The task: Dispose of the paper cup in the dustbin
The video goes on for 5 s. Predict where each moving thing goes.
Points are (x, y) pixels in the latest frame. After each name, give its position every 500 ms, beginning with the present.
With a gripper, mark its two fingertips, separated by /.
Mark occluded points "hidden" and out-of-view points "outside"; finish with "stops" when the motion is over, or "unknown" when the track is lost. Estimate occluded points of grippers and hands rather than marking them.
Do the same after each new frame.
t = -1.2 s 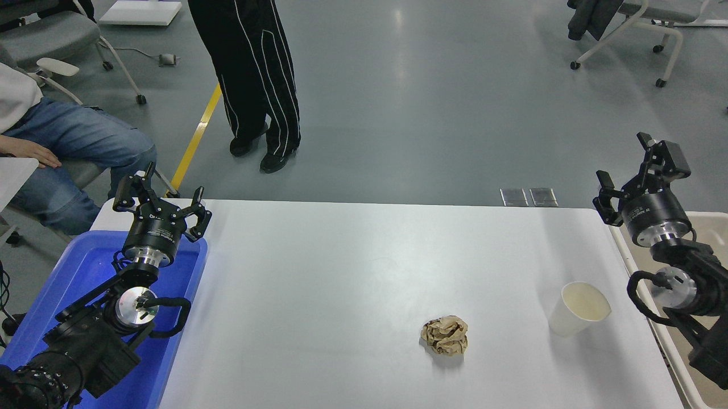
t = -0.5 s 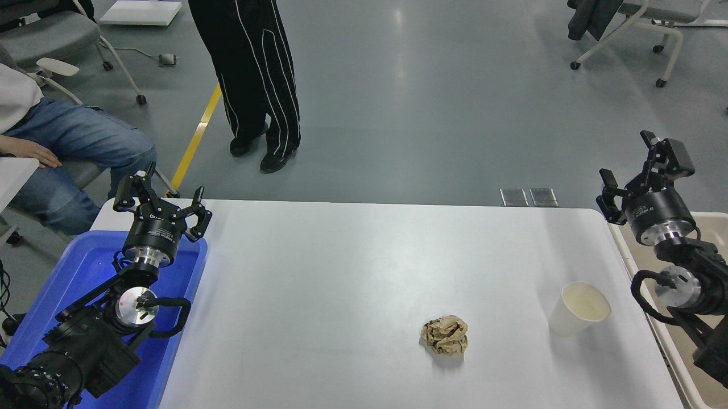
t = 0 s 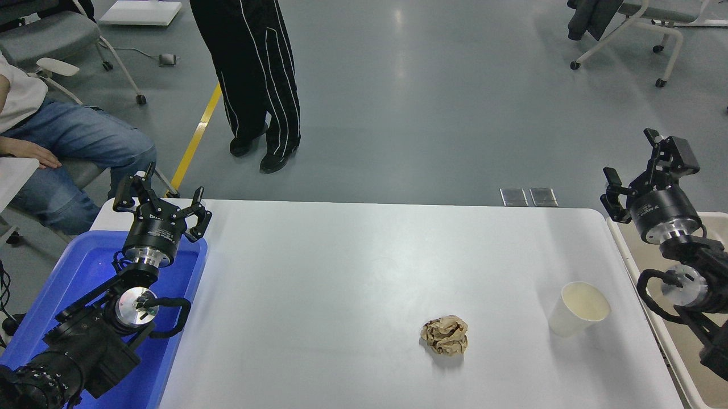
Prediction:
robot's right gripper: (652, 126)/(612, 162) (663, 119)/(621, 155) (681, 114)/(642, 151) (626, 93)/(618, 133) (574, 140)/(604, 160) (560, 224)/(600, 217) (567, 270)/(604, 252) (573, 291)/(609, 274) (576, 299)/(610, 285) (589, 298)/(589, 298) (588, 298)/(588, 298)

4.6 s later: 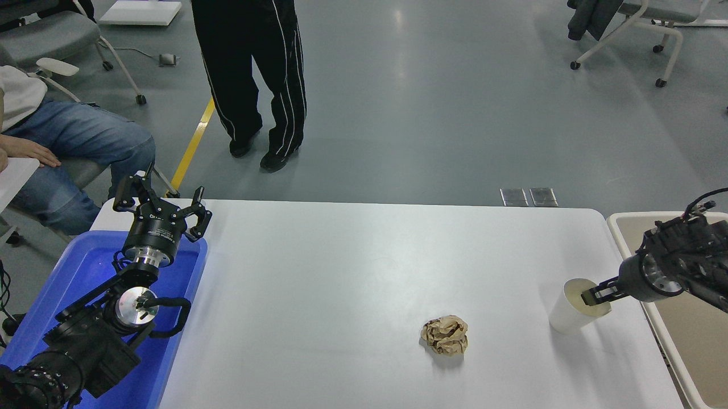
white paper cup: (579, 306) (584, 298) (575, 234) (575, 164) (621, 92) (684, 97) hidden hidden (710, 304) hidden hidden
robot's right gripper: (589, 299)/(589, 299) (587, 296)/(587, 296) (577, 243)/(577, 243) (575, 145)/(575, 145) (637, 91)/(637, 91) outside outside outside (719, 295)/outside outside outside

